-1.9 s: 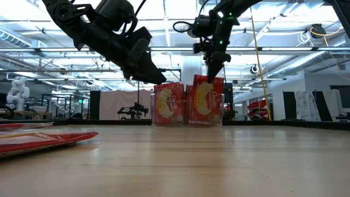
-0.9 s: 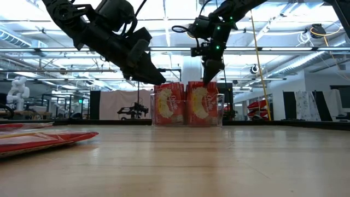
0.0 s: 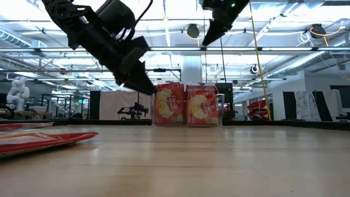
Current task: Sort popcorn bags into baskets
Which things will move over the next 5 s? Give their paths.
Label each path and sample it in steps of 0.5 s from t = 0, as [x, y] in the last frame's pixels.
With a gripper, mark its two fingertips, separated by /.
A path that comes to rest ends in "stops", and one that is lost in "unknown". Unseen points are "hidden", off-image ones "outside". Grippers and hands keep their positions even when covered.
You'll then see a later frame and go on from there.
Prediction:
red popcorn bag: [21, 127] [21, 127] [21, 127] [21, 127] [22, 127] [22, 127] [39, 120] [60, 111] [101, 97] [149, 80] [155, 88]
robot's left gripper: [154, 94]/[157, 92] [100, 107]/[100, 107] [60, 95]/[45, 87] [47, 119]/[25, 115] [57, 129]/[39, 127] [49, 120]/[34, 117] [48, 131]/[33, 126] [42, 124]/[42, 124] [116, 67]/[116, 67] [149, 37]/[149, 37] [154, 47]/[154, 47]
robot's right gripper: [203, 45]/[204, 46] [210, 38]/[209, 40] [213, 31]/[207, 36] [222, 46]/[212, 50] [227, 53]/[217, 56] [226, 51]/[216, 54] [228, 49]/[217, 53] [225, 46]/[215, 50] [196, 43]/[199, 49] [183, 69]/[189, 71] [190, 71]/[195, 74]

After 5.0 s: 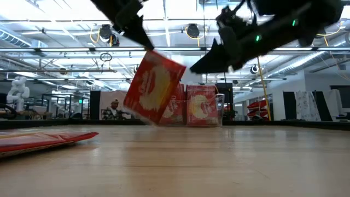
red popcorn bag: [155, 88] [165, 85] [167, 88] [167, 89] [180, 80] [189, 36] [191, 5] hidden hidden hidden [192, 11]
robot's left gripper: [154, 47]/[154, 47] [161, 45]/[161, 45] [163, 47]/[163, 47] [163, 47]/[164, 47] [155, 41]/[157, 41] [154, 23]/[158, 21] outside outside outside outside outside
robot's right gripper: [190, 71]/[195, 74] [203, 26]/[207, 32] [174, 44]/[181, 49] [173, 74]/[176, 76] [185, 74]/[186, 74] [201, 27]/[201, 27] outside/[212, 1] outside outside outside [210, 15]/[210, 22]

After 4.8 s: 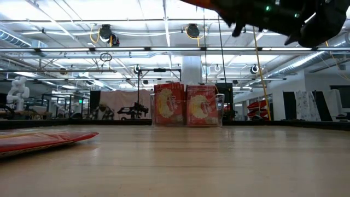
red popcorn bag: [198, 1] [180, 31] [167, 57] [166, 72] [165, 85] [165, 92] [167, 98] [169, 102] stops
robot's left gripper: outside [161, 1]/[161, 0] [162, 41]/[162, 41] [163, 57]/[163, 57] [164, 69]/[164, 69] [162, 76]/[162, 76] [162, 82]/[162, 83] [171, 79]/[171, 80] [176, 72]/[177, 72] [163, 66]/[164, 66] [153, 82]/[156, 82]
robot's right gripper: outside/[210, 4] [215, 36]/[216, 41] [215, 44]/[216, 49] [215, 52]/[216, 56] [215, 53]/[216, 57] [215, 53]/[216, 57] [215, 53]/[216, 57] [215, 55]/[216, 59] [215, 61]/[217, 64] [190, 53]/[191, 53] [184, 86]/[184, 86]

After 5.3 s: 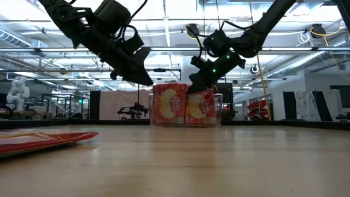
red popcorn bag: [37, 142] [37, 142] [37, 142] [37, 142] [37, 142] [37, 142] [37, 142] [41, 144] [79, 131] [118, 118] [154, 106]
robot's left gripper: [151, 85]/[153, 84] [151, 84]/[154, 83] [153, 82]/[155, 81] [154, 81]/[156, 80] [150, 88]/[152, 87] [126, 108]/[127, 102] [67, 118]/[49, 106] [38, 149]/[15, 148] [89, 122]/[89, 122] [159, 72]/[159, 71] [166, 69]/[166, 69]
robot's right gripper: [187, 93]/[187, 93] [185, 88]/[185, 88] [183, 85]/[183, 85] [182, 88]/[182, 88] [185, 77]/[185, 77] [204, 74]/[204, 74] [219, 64]/[219, 64] [234, 54]/[234, 54] [224, 44]/[224, 44] [203, 65]/[203, 73] [186, 58]/[187, 76]

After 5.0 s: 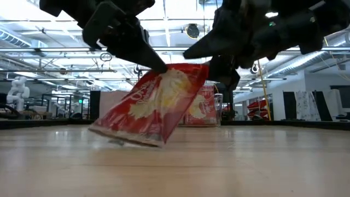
red popcorn bag: [154, 106] [149, 106] [162, 102] [170, 98] [178, 88] [188, 49] [194, 7] hidden hidden hidden hidden
robot's left gripper: [166, 69]/[166, 69] [169, 64]/[169, 64] [168, 60]/[168, 60] [176, 49]/[176, 49] [175, 48]/[177, 46] [156, 10]/[161, 3] outside outside outside outside outside
robot's right gripper: [186, 58]/[187, 76] [186, 78]/[187, 81] [190, 66]/[190, 76] [195, 67]/[193, 85] [191, 70]/[191, 71] [203, 31]/[203, 32] outside outside outside outside outside

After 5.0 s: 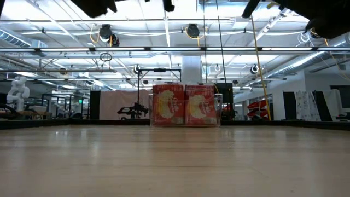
red popcorn bag: hidden [199, 9] [181, 43] [178, 58] [183, 55] [191, 50] [206, 40] [221, 25] [221, 13] [219, 22] [217, 31]
robot's left gripper: outside [176, 0]/[176, 0] [160, 41]/[160, 41] [153, 56]/[153, 56] [155, 54]/[155, 53] [163, 45]/[163, 44] [177, 25]/[178, 18] [174, 24]/[179, 13] [192, 11]/outside [212, 17]/[216, 7] [210, 30]/[211, 28]
robot's right gripper: outside [226, 8]/[223, 22] [211, 28]/[212, 38] [194, 29]/[194, 38] [191, 25]/[191, 32] [187, 48]/[188, 50] [210, 40]/[209, 41] [225, 23]/[224, 24] [228, 0]/[228, 1] outside/[228, 1] [227, 13]/[227, 17]

